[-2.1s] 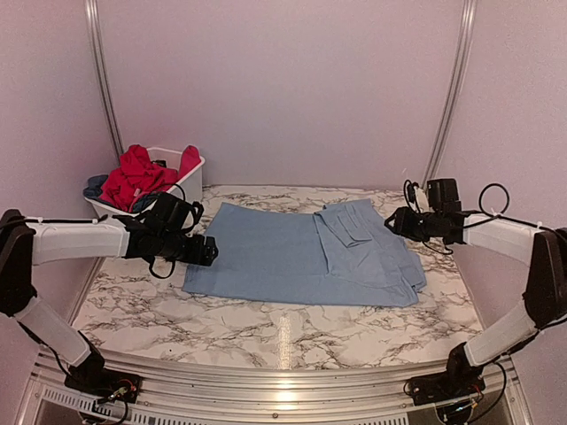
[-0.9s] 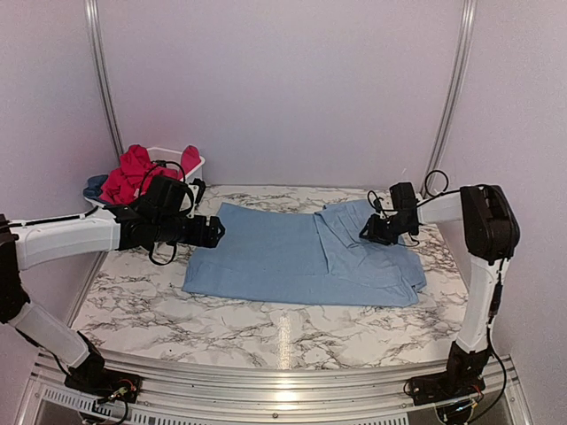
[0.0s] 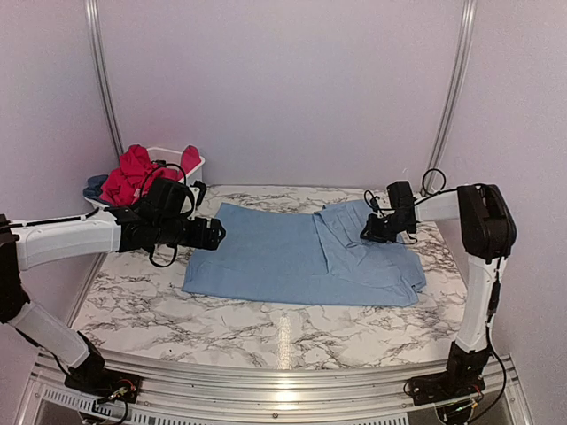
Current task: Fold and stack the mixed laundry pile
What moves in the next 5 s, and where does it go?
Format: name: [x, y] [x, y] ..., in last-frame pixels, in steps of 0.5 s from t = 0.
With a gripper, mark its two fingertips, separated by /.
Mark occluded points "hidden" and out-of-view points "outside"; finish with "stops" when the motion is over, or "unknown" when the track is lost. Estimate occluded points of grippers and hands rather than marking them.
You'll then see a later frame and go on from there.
robot's left gripper: [194, 229]/[225, 234] [194, 229]/[225, 234] [194, 226]/[225, 231] [195, 226]/[226, 231] [195, 227]/[226, 231] [194, 225]/[225, 230] [194, 224]/[226, 229] [189, 215]/[220, 220] [184, 208]/[215, 211] [171, 216]/[200, 213] [182, 226]/[208, 223]
robot's right gripper: [361, 236]/[364, 237] [363, 214]/[366, 215] [361, 234]/[368, 237] [361, 239]/[370, 243] [363, 234]/[372, 239] [363, 231]/[368, 236] [365, 234]/[365, 234] [360, 190]/[360, 190] [297, 201]/[297, 201] [239, 220]/[239, 220] [244, 244]/[251, 247]

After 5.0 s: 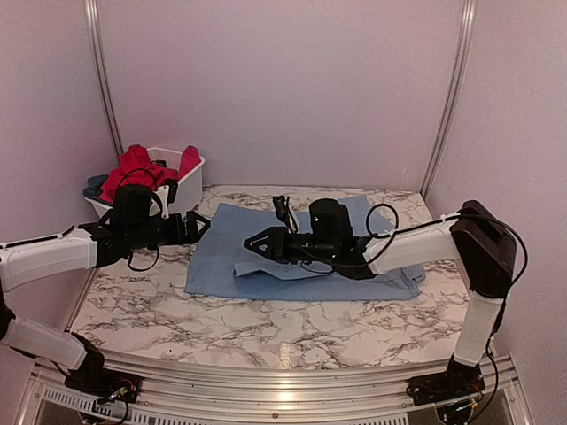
robot's left gripper: [183, 227]/[210, 224] [219, 261]/[241, 259] [229, 280]/[245, 275] [236, 281]/[248, 275] [247, 264]/[247, 264] [222, 243]/[222, 243] [220, 259]/[221, 259] [201, 237]/[228, 232] [210, 195]/[240, 195] [217, 197]/[246, 200] [221, 199]/[250, 202]
robot's right gripper: [247, 242]/[255, 245] [327, 222]/[336, 224] [353, 243]/[362, 244] [359, 251]/[367, 252] [361, 243]/[372, 245] [365, 226]/[377, 228] [358, 255]/[368, 256] [369, 262]/[375, 264] [378, 226]/[389, 229] [377, 218]/[390, 221] [385, 225]/[397, 229]

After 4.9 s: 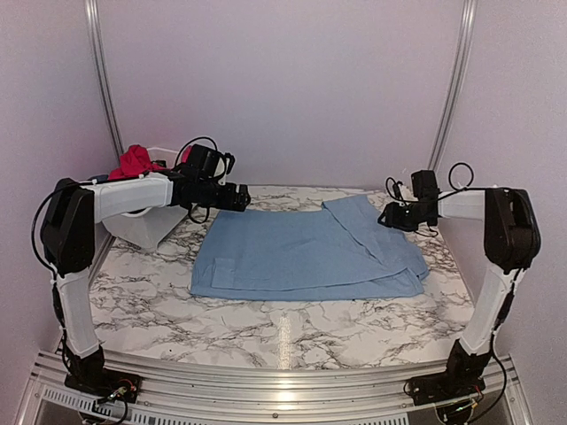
robot's left gripper: [220, 198]/[249, 201] [224, 205]/[253, 208] [224, 205]/[253, 208] [222, 202]/[250, 205] [216, 198]/[241, 206] [217, 197]/[238, 213] [218, 199]/[237, 217] [218, 185]/[236, 200] [222, 206]/[233, 217] [228, 212]/[228, 212] [224, 188]/[224, 188]
robot's right gripper: [379, 220]/[391, 223] [405, 243]/[416, 247] [403, 251]/[409, 253] [404, 228]/[404, 228] [405, 170]/[405, 170] [397, 184]/[412, 192] [393, 223]/[398, 226] [395, 217]/[395, 217] [395, 217]/[395, 217] [396, 200]/[396, 200] [415, 156]/[415, 156]

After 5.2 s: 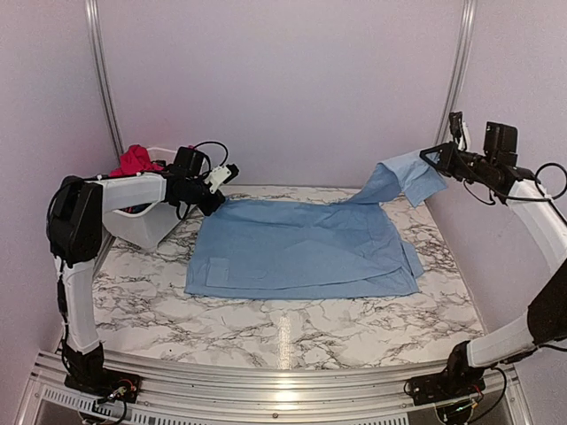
light blue shirt: [311, 242] [314, 250] [317, 257] [316, 259] [316, 258] [317, 256] [316, 255] [317, 255] [309, 261] [302, 262] [300, 263]
robot's left gripper: [223, 201]/[223, 201] [216, 221]/[216, 221] [210, 223]/[217, 233] [205, 214]/[218, 220] [199, 231]/[215, 231] [207, 248]/[220, 246] [215, 218]/[215, 218] [202, 245]/[206, 245] [198, 219]/[226, 225] [192, 194]/[222, 199] [191, 207]/[221, 212]
robot's right gripper: [420, 154]/[420, 154] [434, 159]/[434, 159] [432, 191]/[432, 191] [424, 211]/[424, 211] [425, 199]/[425, 199] [426, 192]/[426, 192] [425, 187]/[425, 187] [427, 185]/[427, 185] [407, 214]/[407, 214] [346, 206]/[346, 206] [283, 219]/[289, 219]

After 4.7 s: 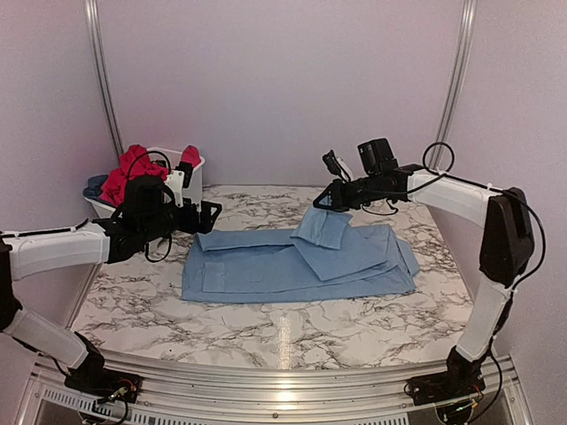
light blue shirt: [301, 261] [299, 264] [299, 264] [299, 264] [299, 264] [299, 264] [299, 261] [299, 264] [299, 264] [299, 264] [285, 267]
robot's left gripper: [191, 202]/[220, 208] [199, 212]/[228, 217] [270, 207]/[300, 218] [310, 223]/[336, 241] [301, 232]/[317, 246] [297, 225]/[297, 225] [257, 203]/[257, 203] [233, 234]/[233, 234] [203, 229]/[229, 229] [238, 225]/[266, 235] [223, 252]/[248, 262]
robot's right gripper: [314, 205]/[314, 205] [276, 220]/[287, 221] [341, 200]/[353, 207] [360, 223]/[375, 228] [362, 222]/[376, 228] [362, 222]/[376, 228] [362, 222]/[376, 227] [360, 229]/[373, 233] [358, 234]/[371, 238] [347, 275]/[361, 278] [351, 253]/[364, 259]

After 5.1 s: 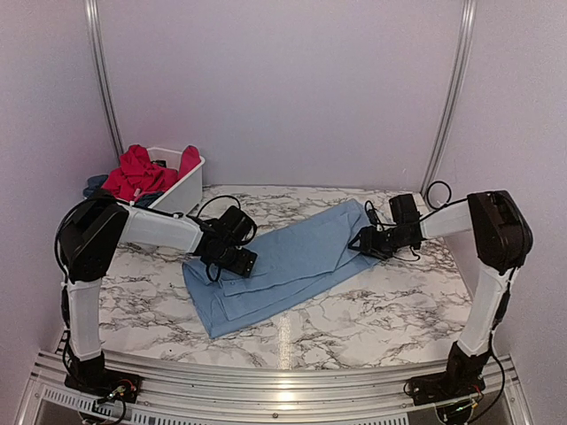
light blue shirt: [283, 267] [305, 281] [306, 282] [306, 276] [309, 270] [309, 270] [309, 270] [309, 266] [309, 257] [308, 248] [308, 242]
robot's left gripper: [225, 258]/[251, 268] [253, 291]/[280, 306] [255, 261]/[282, 274] [257, 287]/[280, 300] [244, 276]/[272, 292] [232, 328]/[258, 336] [251, 342]/[267, 342] [267, 346]/[268, 346] [270, 326]/[270, 326] [273, 272]/[273, 272] [277, 232]/[277, 232]
robot's right gripper: [350, 246]/[362, 252] [329, 212]/[339, 216] [336, 214]/[348, 217] [328, 249]/[337, 252] [341, 232]/[354, 234] [357, 300]/[368, 302] [359, 336]/[369, 341] [353, 339]/[356, 340] [352, 313]/[352, 313] [353, 264]/[353, 264] [344, 235]/[344, 235]

